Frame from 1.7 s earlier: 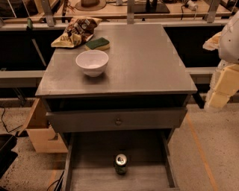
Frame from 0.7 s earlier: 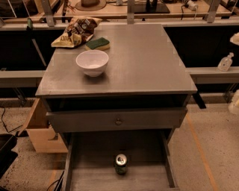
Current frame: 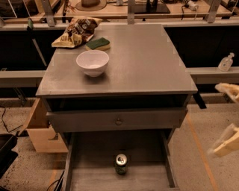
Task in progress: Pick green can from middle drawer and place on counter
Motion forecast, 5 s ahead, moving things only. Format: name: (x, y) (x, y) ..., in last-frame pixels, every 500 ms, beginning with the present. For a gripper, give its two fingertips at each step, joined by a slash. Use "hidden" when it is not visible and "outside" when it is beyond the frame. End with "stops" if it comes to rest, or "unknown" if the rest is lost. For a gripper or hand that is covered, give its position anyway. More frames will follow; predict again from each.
robot gripper with cream fingers: (216, 87)/(209, 153) (200, 104)/(188, 165) (184, 121)/(168, 176) (176, 123)/(161, 177) (168, 125)/(155, 178) (143, 130)/(132, 179) (127, 136)/(118, 181) (117, 141)/(110, 185) (115, 142)/(107, 186) (114, 143)/(106, 186) (116, 141)/(107, 184)

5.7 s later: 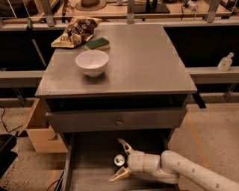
green soda can: (119, 165) (119, 165) (119, 165) (119, 167) (118, 168) (119, 167) (123, 163) (134, 150) (142, 138) (142, 134) (147, 118)
robot gripper with cream fingers: (118, 139)/(109, 181) (120, 142)/(111, 181) (117, 148)/(110, 181) (113, 154)/(109, 172) (112, 156)/(109, 169) (113, 154)/(110, 168) (118, 150)/(114, 163) (130, 134)/(124, 146) (139, 120)/(131, 132) (139, 115)/(131, 128) (143, 98)/(134, 110)

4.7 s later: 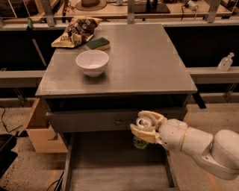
green soda can: (142, 133) (149, 111) (153, 88) (156, 64) (160, 39) (159, 34) (161, 24) (165, 27) (174, 32) (172, 30) (170, 28)
robot gripper with cream fingers: (139, 114)/(131, 126) (145, 90)/(136, 102) (151, 66)/(141, 76) (156, 41)/(145, 51) (161, 16)/(150, 25) (161, 12)/(150, 19) (162, 5)/(153, 9) (166, 11)/(159, 13) (175, 16)/(168, 19) (173, 15)/(166, 18) (170, 14)/(163, 16)

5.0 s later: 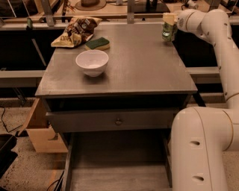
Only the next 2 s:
green soda can: (170, 28) (163, 29) (160, 30) (160, 30) (159, 32)
robot gripper with cream fingers: (170, 14)/(163, 16) (163, 15)/(156, 18) (161, 15)/(153, 18) (160, 15)/(151, 19) (159, 15)/(147, 19)

